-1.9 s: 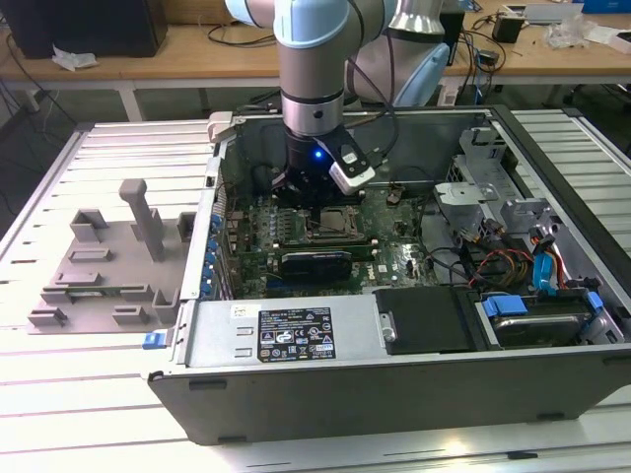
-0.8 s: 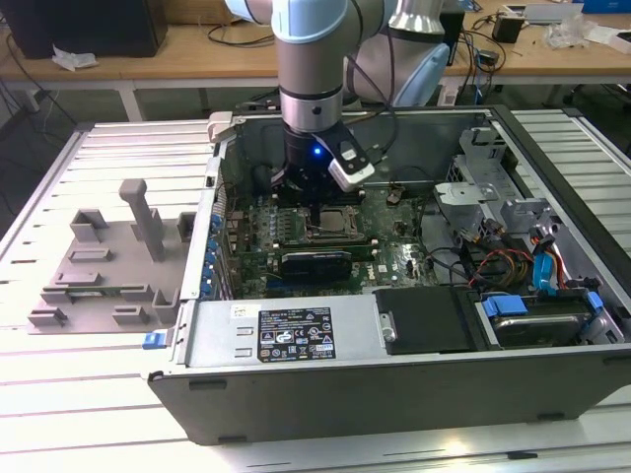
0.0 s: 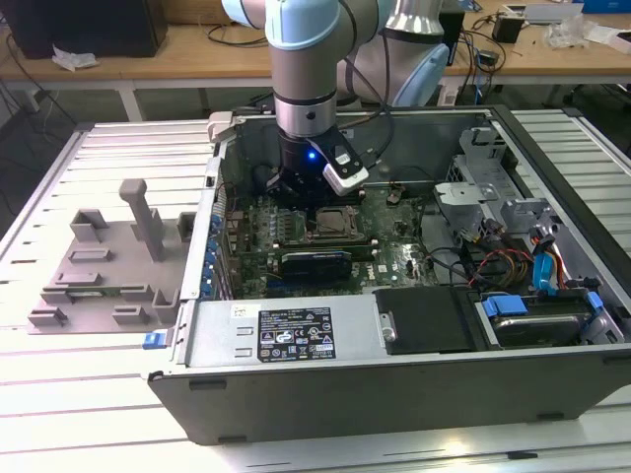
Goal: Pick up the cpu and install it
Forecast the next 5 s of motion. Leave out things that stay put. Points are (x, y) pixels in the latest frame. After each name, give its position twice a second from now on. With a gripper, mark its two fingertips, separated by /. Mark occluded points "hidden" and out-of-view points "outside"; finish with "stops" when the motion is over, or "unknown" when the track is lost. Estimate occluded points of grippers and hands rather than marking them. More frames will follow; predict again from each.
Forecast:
gripper: (311, 225)/(311, 225) (311, 224)/(311, 224) (311, 221)/(311, 221) (311, 216)/(311, 216) (327, 215)/(327, 215) (330, 210)/(329, 210) (330, 209)/(329, 209) (330, 209)/(329, 209) (330, 209)/(329, 209) (330, 203)/(330, 203) (330, 201)/(330, 201)

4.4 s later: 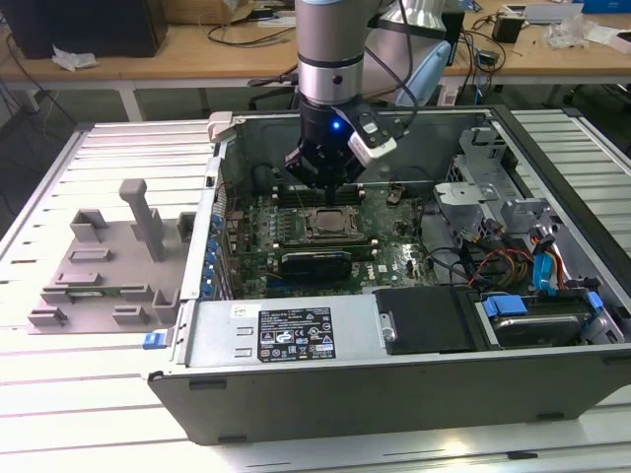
metal CPU socket lever: (301, 200) (301, 200) (301, 200) (301, 200) (301, 200) (301, 200) (301, 200) (301, 200) (301, 199) (308, 198) (323, 199)
gripper: (330, 205)/(329, 205) (330, 201)/(330, 201) (329, 201)/(329, 201) (314, 202)/(313, 202) (295, 202)/(294, 202) (288, 201)/(288, 201) (283, 192)/(283, 192) (283, 186)/(282, 186) (287, 184)/(286, 184) (296, 184)/(295, 184) (311, 184)/(310, 184)

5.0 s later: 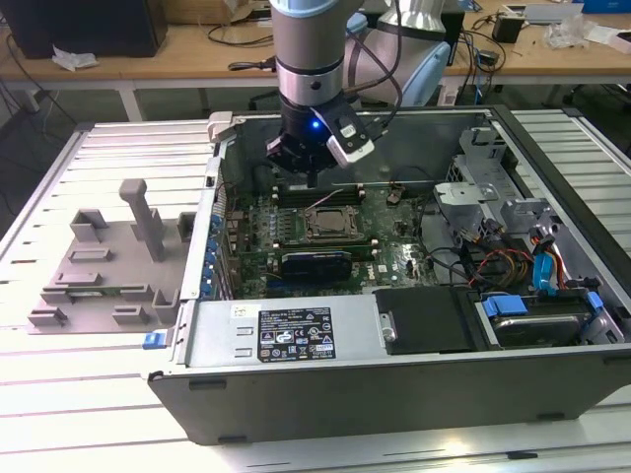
gripper: (311, 184)/(310, 184) (313, 185)/(312, 185) (314, 189)/(314, 189) (315, 192)/(315, 192) (318, 195)/(317, 195) (324, 197)/(324, 197) (325, 198)/(325, 198) stops

